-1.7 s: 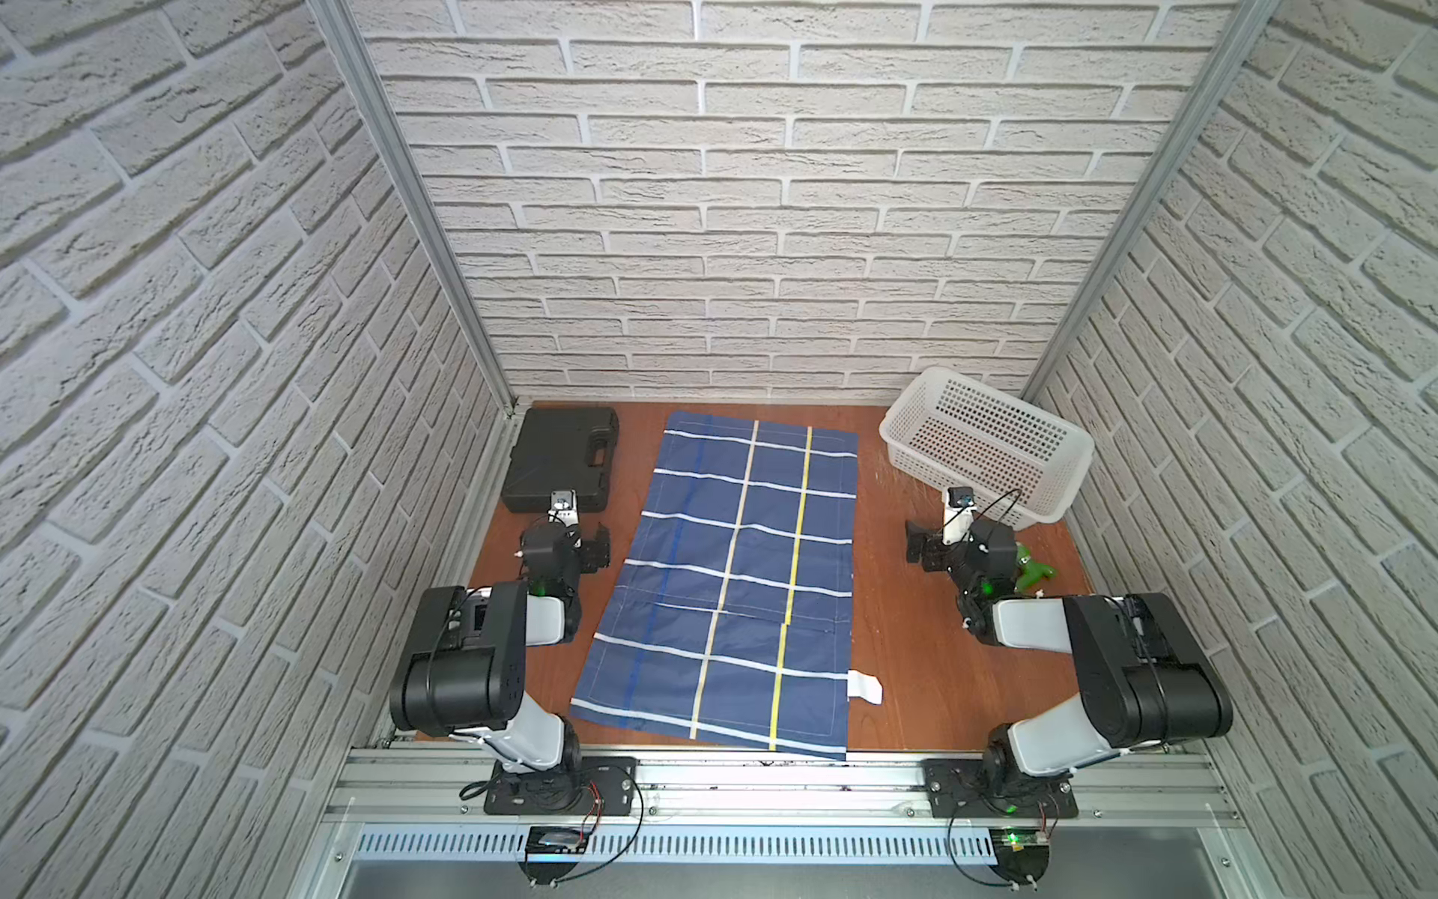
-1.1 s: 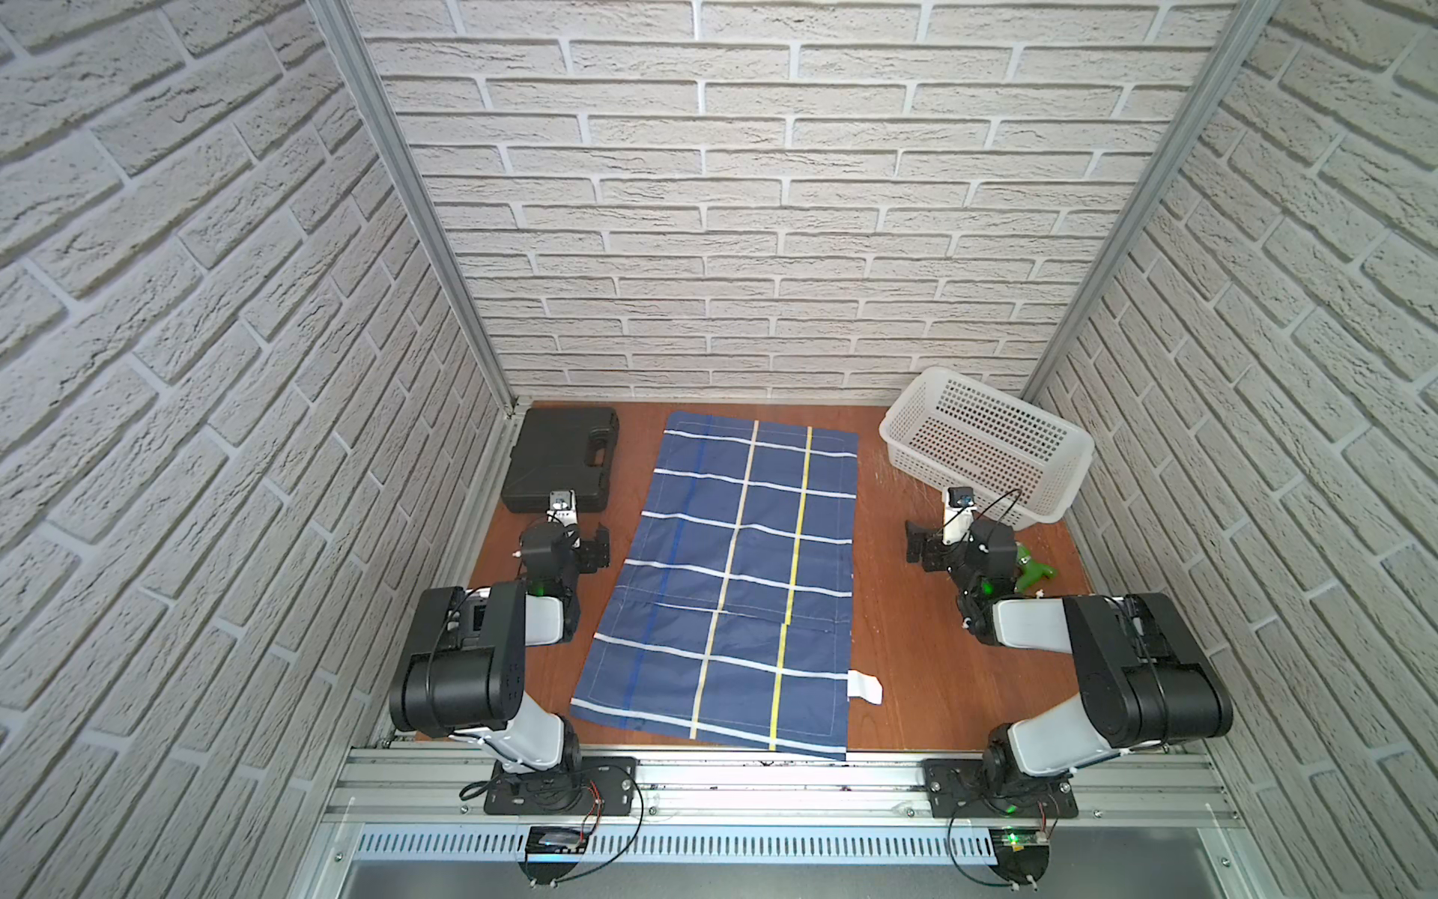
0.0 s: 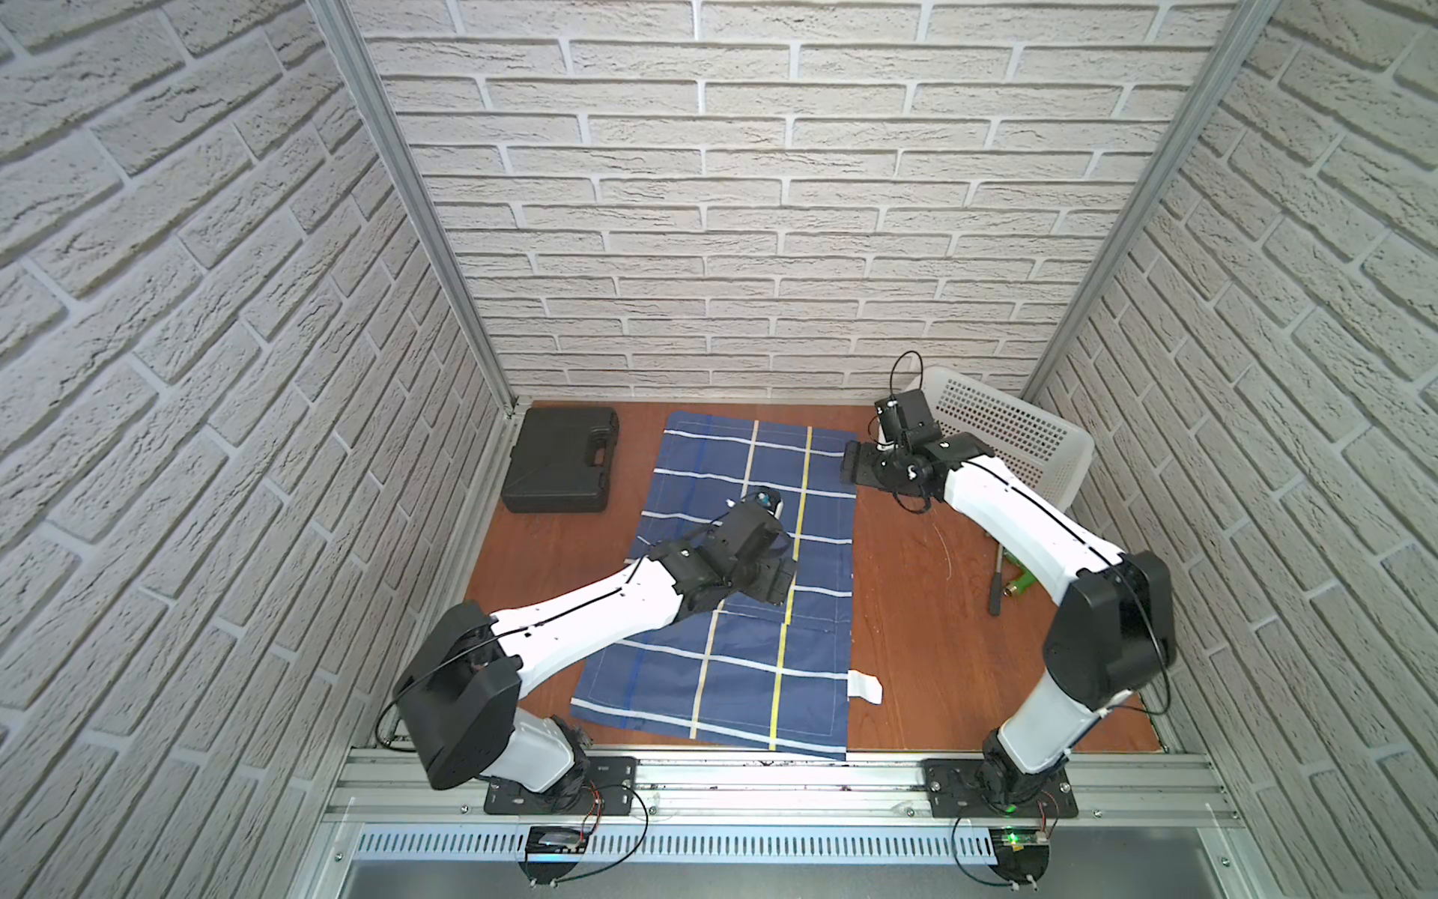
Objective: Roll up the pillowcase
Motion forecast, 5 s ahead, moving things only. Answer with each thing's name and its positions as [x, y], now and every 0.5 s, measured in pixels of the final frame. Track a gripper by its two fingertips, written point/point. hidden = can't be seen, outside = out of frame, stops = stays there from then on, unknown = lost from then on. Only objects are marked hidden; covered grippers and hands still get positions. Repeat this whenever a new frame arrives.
robot's left gripper: [736, 546]/[787, 569] [789, 593]/[839, 618] [812, 637]/[858, 665] [822, 666]/[849, 683] [833, 674]/[833, 674] [825, 657]/[826, 657] [797, 656]/[805, 661] [839, 630]/[867, 650] [838, 679]/[868, 699] [835, 686]/[868, 704] [843, 693]/[850, 699]
robot's right gripper: [845, 467]/[890, 476] [829, 469]/[864, 476] [835, 472]/[866, 476] [840, 470]/[856, 473] [842, 470]/[843, 470] [838, 457]/[839, 457] [832, 454]/[833, 454] stops

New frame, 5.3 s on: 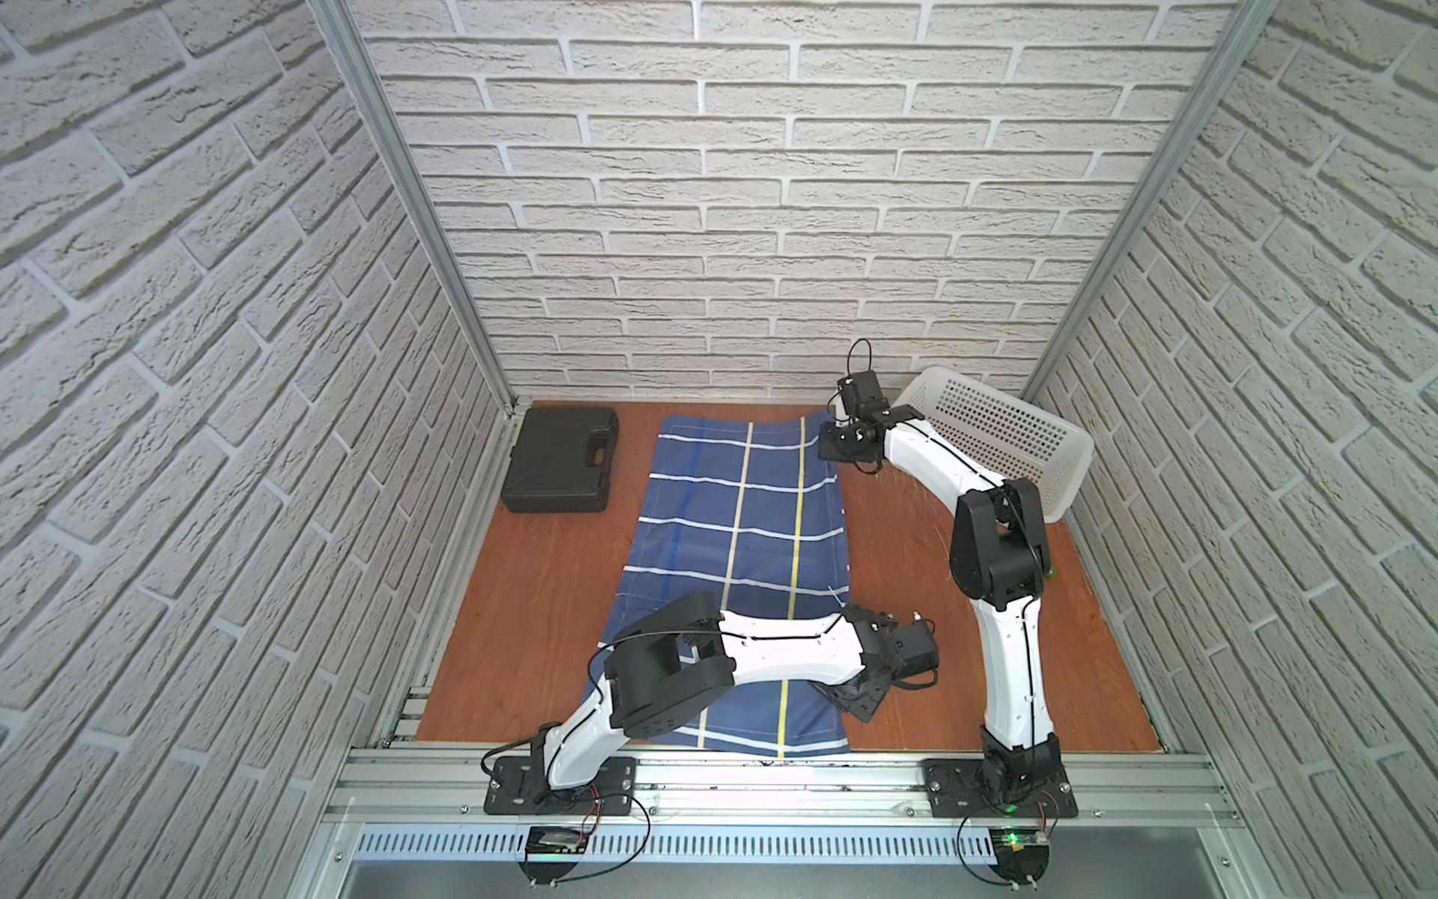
blue plaid pillowcase: [733, 584] [765, 583] [782, 584] [768, 589] [760, 589] stops
robot's left gripper: [840, 693]/[840, 693] [855, 676]/[855, 676] [900, 662]/[900, 662] [811, 658]/[811, 658] [758, 663]/[758, 663] [726, 658]/[727, 658] [708, 664]/[710, 665] [696, 667]/[703, 669] [685, 671]/[698, 673] [684, 683]/[705, 683] [699, 685]/[699, 685]
robot's right gripper: [828, 449]/[828, 449] [837, 429]/[837, 429] [872, 409]/[872, 409] [801, 430]/[801, 430] [769, 437]/[769, 437] [754, 441]/[755, 441] [740, 454]/[741, 454] [732, 452]/[737, 454] [724, 453]/[736, 456] [724, 426]/[741, 430] [760, 453]/[783, 455]

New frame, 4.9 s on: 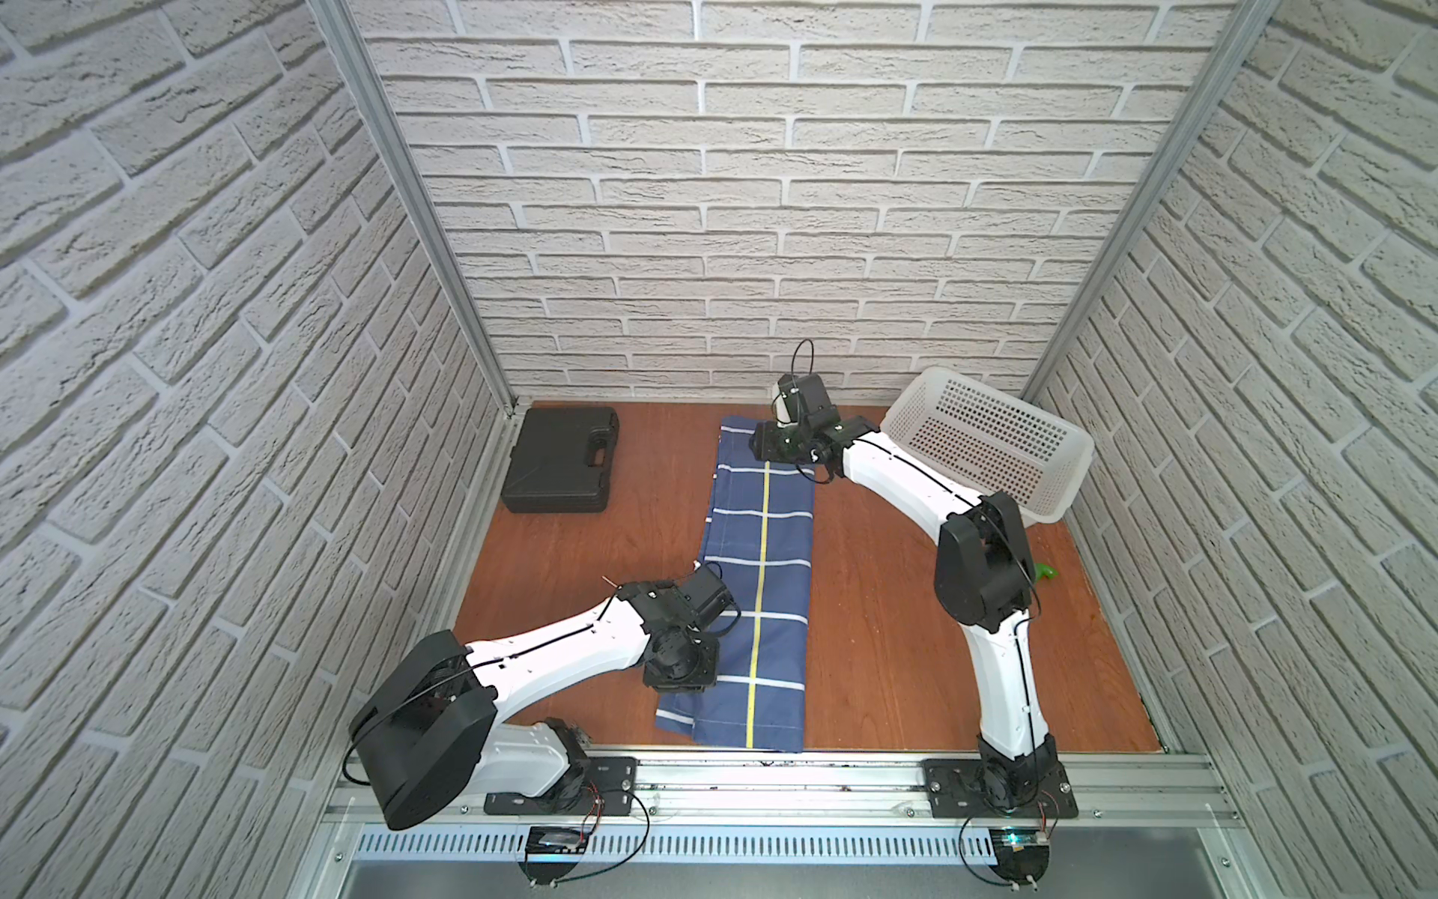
robot's left gripper: [695, 686]/[703, 686] [700, 664]/[700, 664] [674, 668]/[674, 668] [660, 675]/[660, 675] [648, 689]/[648, 689] [636, 658]/[660, 661] [676, 574]/[694, 572] [685, 558]/[700, 557] [692, 562]/[700, 561] [696, 558]/[696, 558] [683, 554]/[683, 554]
robot's right gripper: [753, 442]/[774, 444] [779, 490]/[807, 488] [783, 521]/[811, 518] [774, 536]/[796, 532] [738, 511]/[752, 510] [731, 505]/[746, 504] [769, 528]/[790, 524] [775, 579]/[796, 575] [773, 583]/[793, 579] stops

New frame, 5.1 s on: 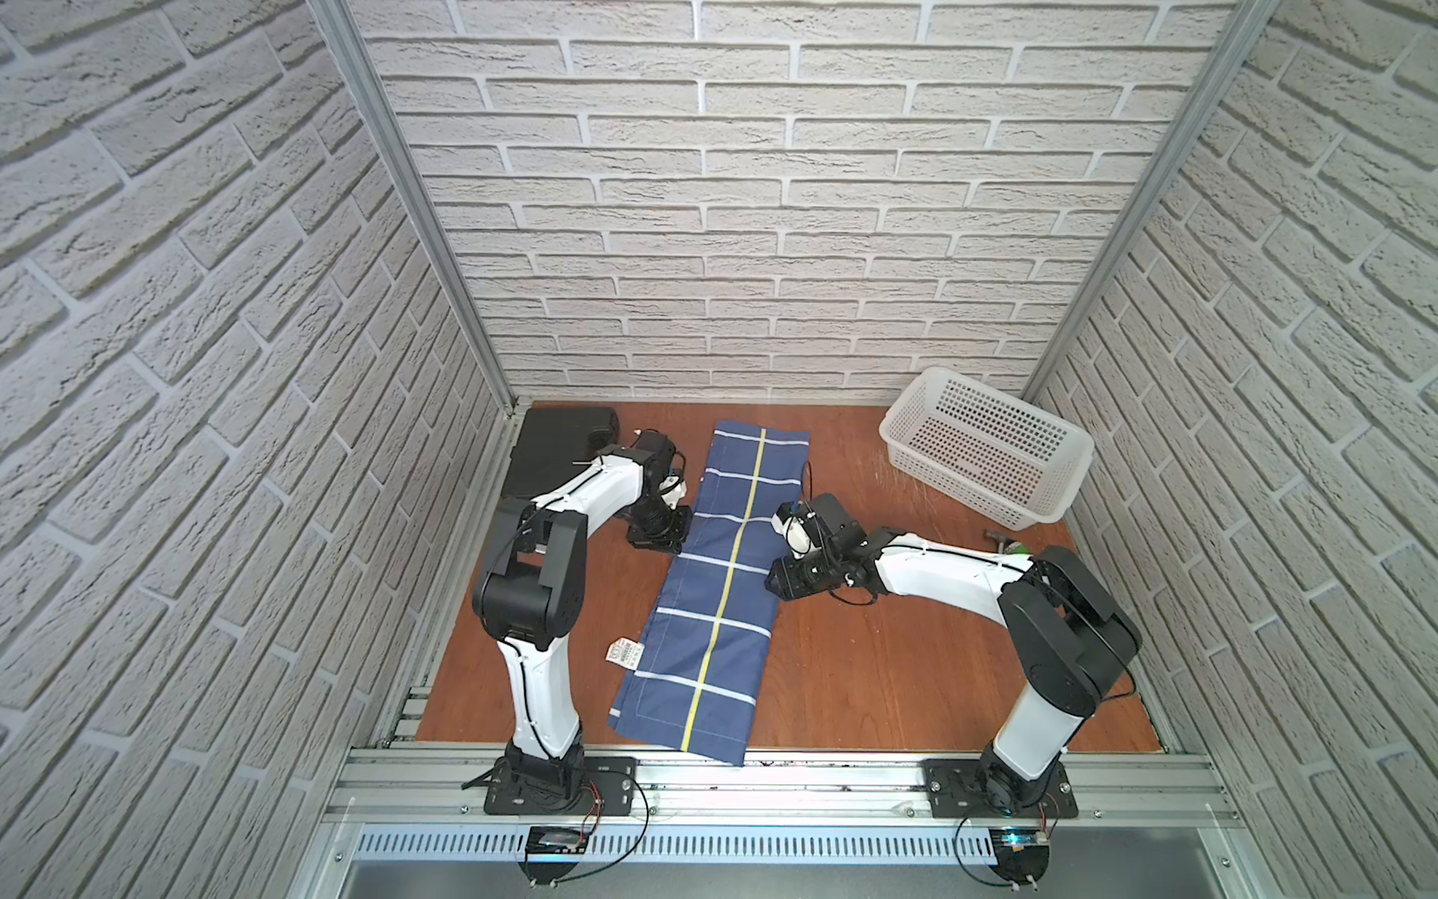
blue plaid pillowcase: [721, 593] [708, 591] [703, 587] [714, 571] [719, 564] [717, 564] [717, 564] [717, 564] [719, 564] [725, 564] [730, 547]
robot's left gripper: [679, 552]/[679, 552] [667, 551]/[667, 551] [657, 548]/[662, 549] [674, 549]/[690, 550] [692, 598]/[712, 598] [660, 601]/[680, 600] [649, 579]/[671, 580] [643, 578]/[669, 578] [629, 580]/[663, 581] [620, 581]/[656, 582] [616, 574]/[653, 575]
robot's right gripper: [766, 586]/[784, 581] [746, 579]/[758, 575] [739, 574]/[747, 572] [746, 556]/[754, 553] [758, 550]/[774, 542] [728, 681]/[741, 644] [691, 724]/[696, 679] [674, 716]/[679, 681] [675, 700]/[676, 699] [691, 699]/[691, 698] [699, 646]/[699, 646]

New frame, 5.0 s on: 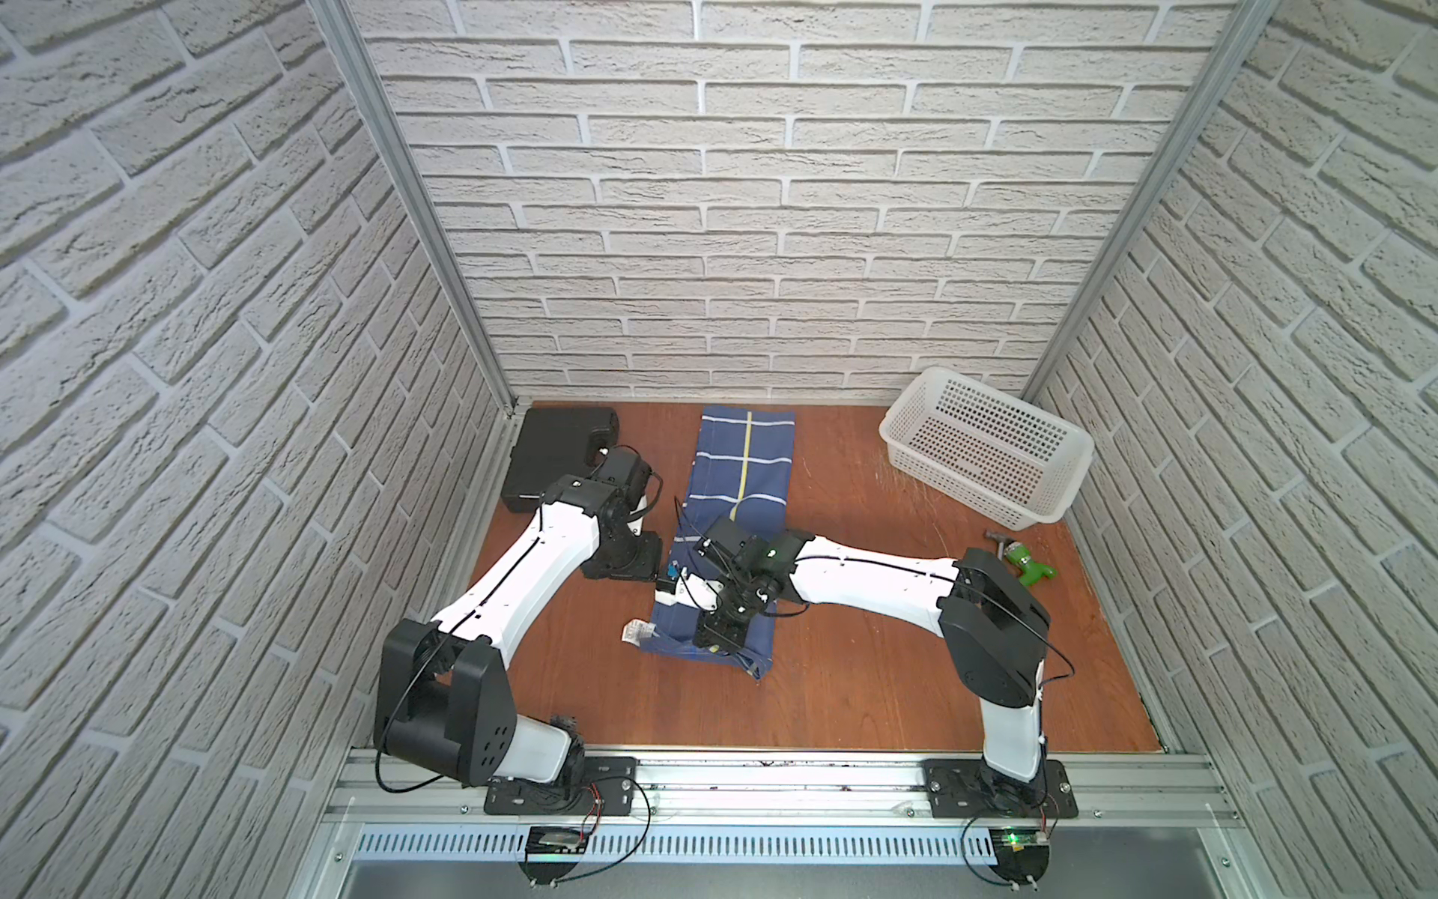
robot's left gripper: [616, 573]/[653, 575] [619, 581]/[657, 582] [623, 609]/[661, 608] [636, 617]/[671, 616] [640, 614]/[671, 612] [637, 620]/[662, 619] [637, 625]/[660, 625] [637, 632]/[659, 633] [636, 632]/[659, 632] [636, 629]/[659, 628] [635, 594]/[667, 594]
robot's right gripper: [699, 642]/[699, 642] [706, 623]/[706, 623] [709, 602]/[709, 602] [707, 601]/[707, 600] [716, 598]/[721, 589] [752, 605]/[760, 591] [762, 610]/[768, 601] [769, 611]/[777, 599] [746, 645]/[751, 617] [722, 665]/[723, 633] [722, 659]/[722, 654]

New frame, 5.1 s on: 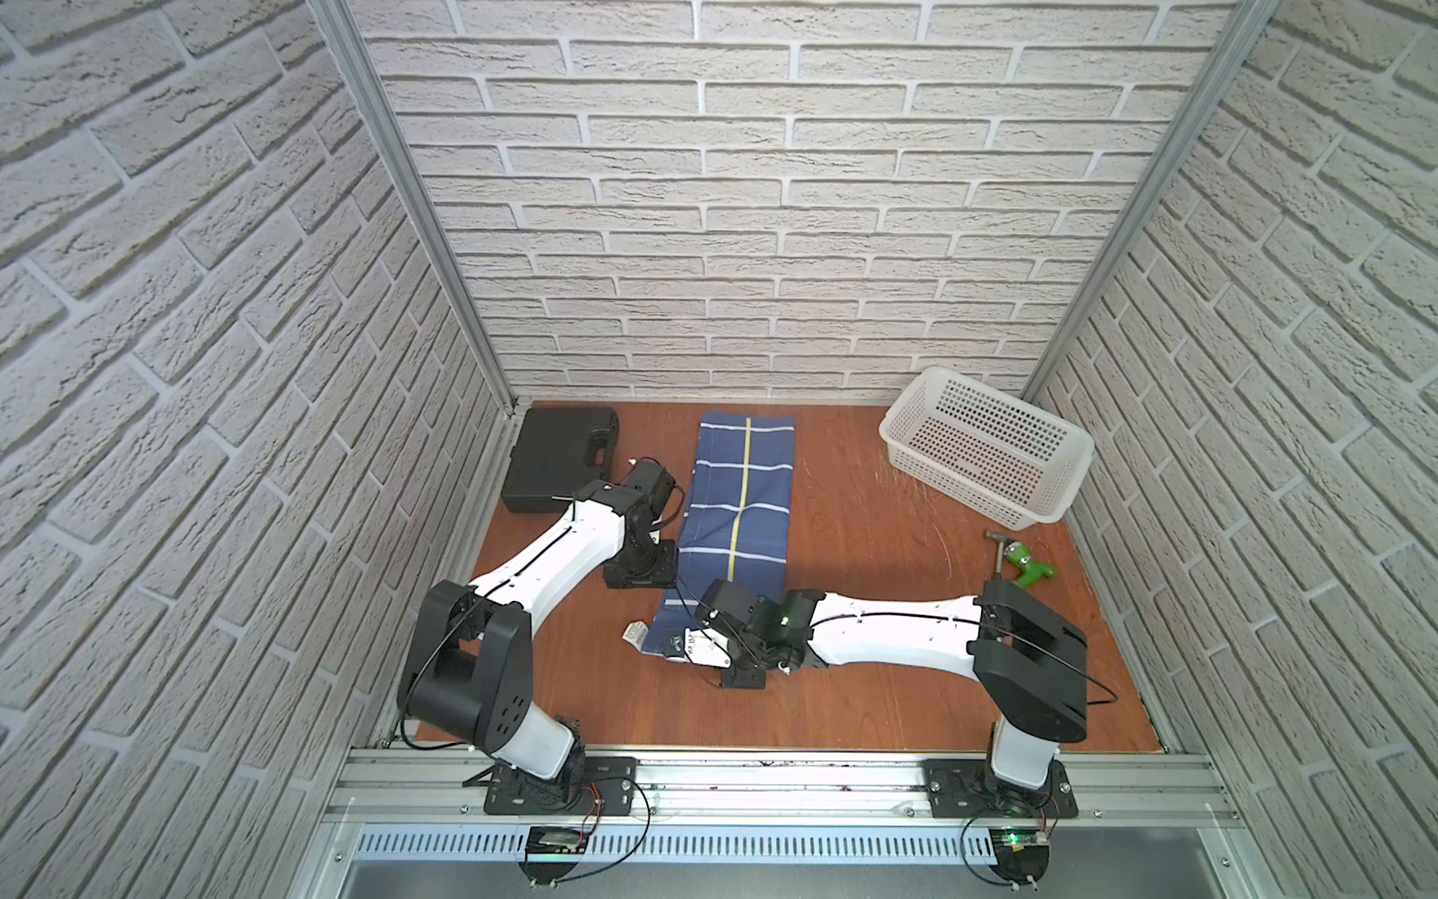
robot's left gripper: [635, 585]/[668, 585] [626, 578]/[662, 579] [626, 580]/[662, 581] [628, 582]/[665, 582] [625, 593]/[662, 594] [624, 594]/[661, 594] [626, 595]/[663, 596] [633, 583]/[671, 585] [656, 610]/[695, 612] stops
robot's right gripper: [717, 663]/[717, 658] [713, 654]/[715, 648] [735, 673]/[739, 655] [725, 717]/[723, 683] [722, 711]/[720, 684] [724, 699]/[724, 698] [726, 676]/[726, 675] [728, 642]/[728, 642] [730, 615]/[731, 615] [734, 607]/[737, 605] [750, 592]/[757, 584]

